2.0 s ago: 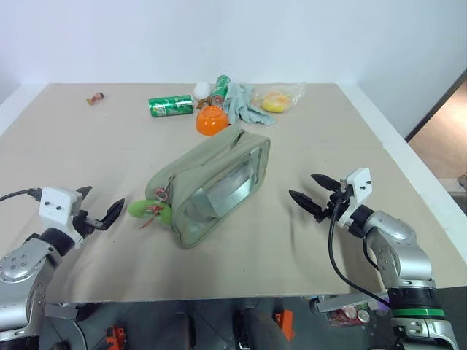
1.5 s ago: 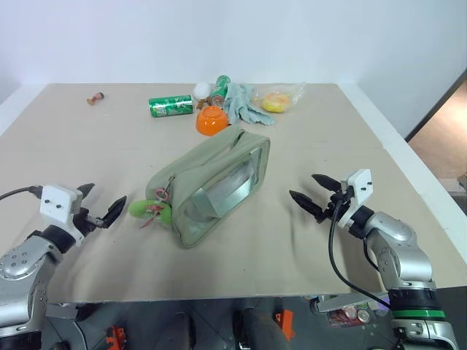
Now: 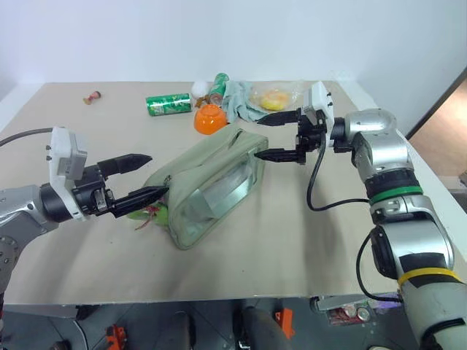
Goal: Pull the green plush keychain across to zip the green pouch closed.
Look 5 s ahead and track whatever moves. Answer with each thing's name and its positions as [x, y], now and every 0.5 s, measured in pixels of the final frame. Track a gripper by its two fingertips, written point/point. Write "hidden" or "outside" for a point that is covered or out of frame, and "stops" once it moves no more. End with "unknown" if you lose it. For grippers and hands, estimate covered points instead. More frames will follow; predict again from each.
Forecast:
green zippered pouch: [207, 184] [205, 186] [206, 182] [223, 187] [224, 191] [221, 192] [219, 193] [220, 192] [219, 189] stops
green plush keychain: [149, 214] [147, 213] [133, 185] [153, 175] [155, 175] [151, 176] [148, 177] [149, 174] [147, 162] [145, 146] [156, 139]
left gripper: [153, 158]/[169, 188] [145, 159]/[165, 188] [136, 152]/[158, 179] [128, 144]/[152, 169] [131, 140]/[155, 166] [128, 153]/[152, 176] [134, 163]/[155, 183] [148, 166]/[158, 178] [150, 158]/[151, 162] [145, 140]/[147, 143] [156, 133]/[158, 136]
right gripper: [257, 122]/[254, 155] [257, 138]/[252, 152] [260, 149]/[257, 157] [279, 166]/[275, 174] [282, 178]/[279, 185] [280, 179]/[276, 186] stops

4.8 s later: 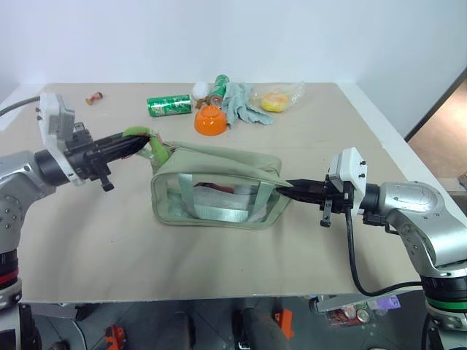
green plush keychain: [148, 142] [167, 135] [171, 124] [177, 130] [179, 139] [174, 141] [172, 144] [179, 152] [176, 153] stops
left gripper: [148, 136]/[150, 139] [169, 127]/[170, 130] [174, 114]/[175, 118] [181, 122]/[182, 125] [174, 119]/[180, 131] [153, 99]/[168, 125] [126, 94]/[150, 127] [111, 143]/[138, 166] [147, 171]/[169, 196] [162, 171]/[170, 181] [165, 172]/[168, 177]
right gripper: [280, 182]/[276, 190] [282, 181]/[278, 189] [282, 181]/[279, 188] [282, 181]/[278, 188] [281, 181]/[277, 188] [279, 180]/[275, 188] [277, 180]/[273, 187] [275, 178]/[271, 186] stops

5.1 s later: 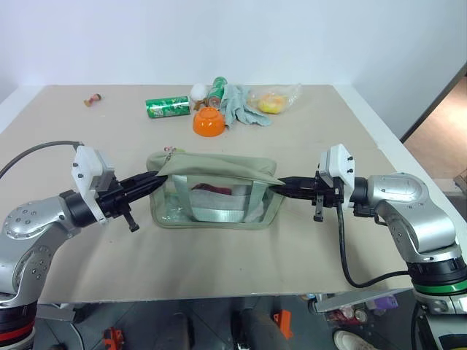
green zippered pouch: [215, 190] [215, 193] [218, 196] [219, 199] [217, 203] [215, 205] [214, 205] [215, 200] stops
green plush keychain: [176, 156] [173, 160] [173, 164] [169, 169] [165, 177] [165, 175] [165, 170] [167, 167] [169, 166] [169, 166] [162, 168]
left gripper: [166, 173]/[168, 176] [166, 186]/[168, 190] [170, 197]/[172, 200] [172, 197]/[175, 201] [173, 197]/[176, 201] [174, 195]/[177, 199] stops
right gripper: [273, 180]/[269, 187] [271, 111]/[260, 135] [215, 101]/[207, 136] [189, 128]/[187, 165] [173, 141]/[178, 181] [157, 156]/[170, 188] [147, 172]/[157, 186] [158, 155]/[160, 168] [156, 156]/[155, 179] [159, 158]/[157, 182] [163, 163]/[163, 167]

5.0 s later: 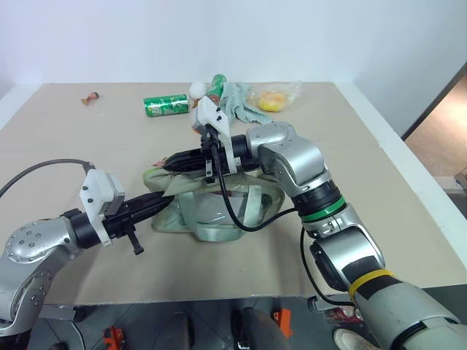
green plush keychain: [162, 168] [159, 170] [158, 155] [168, 150] [175, 151] [180, 155] [183, 158] [184, 162] [188, 163] [189, 168] [191, 172]
left gripper: [171, 192]/[174, 197] [171, 191]/[174, 195] [167, 181]/[170, 184] [167, 179]/[170, 183] [165, 176]/[168, 180] [171, 184]/[174, 188] [174, 189]/[177, 193] [173, 187]/[176, 192] [173, 187]/[176, 191] [175, 188]/[178, 193] [177, 190]/[180, 195]
right gripper: [163, 163]/[163, 167] [163, 160]/[162, 164] [168, 144]/[168, 149] [188, 133]/[188, 137] [212, 112]/[212, 114] [198, 104]/[190, 127] [188, 106]/[176, 141] [196, 125]/[190, 159] [204, 132]/[199, 168] [196, 147]/[194, 175] [188, 162]/[190, 183]

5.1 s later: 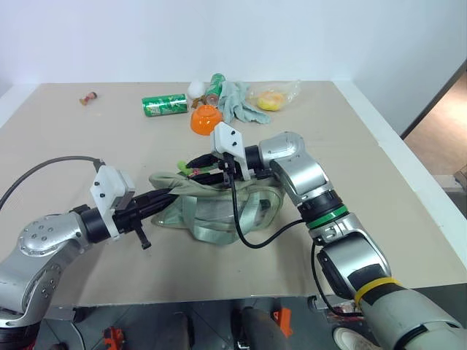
green zippered pouch: [217, 202] [218, 196] [218, 187] [219, 185] [218, 178] [217, 173] [215, 167] [218, 169] stops
green plush keychain: [192, 170] [193, 159] [194, 144] [201, 144] [204, 129] [230, 122] [269, 126] [296, 159] [304, 167] [298, 191] [278, 195]
left gripper: [177, 190]/[180, 194] [173, 182]/[176, 186] [169, 170]/[171, 174] [169, 168]/[171, 171] [166, 159]/[169, 163] [163, 160]/[166, 163] [160, 154]/[163, 157] [164, 153]/[167, 156] [166, 152]/[169, 156] [165, 152]/[167, 155] [150, 144]/[168, 157]
right gripper: [185, 166]/[188, 179] [187, 154]/[185, 161] [189, 133]/[188, 139] [195, 131]/[194, 137] [200, 117]/[199, 123] [234, 113]/[232, 118] [273, 114]/[270, 118] [293, 142]/[291, 146] [301, 149]/[298, 153] [294, 176]/[292, 179] [290, 163]/[278, 182]

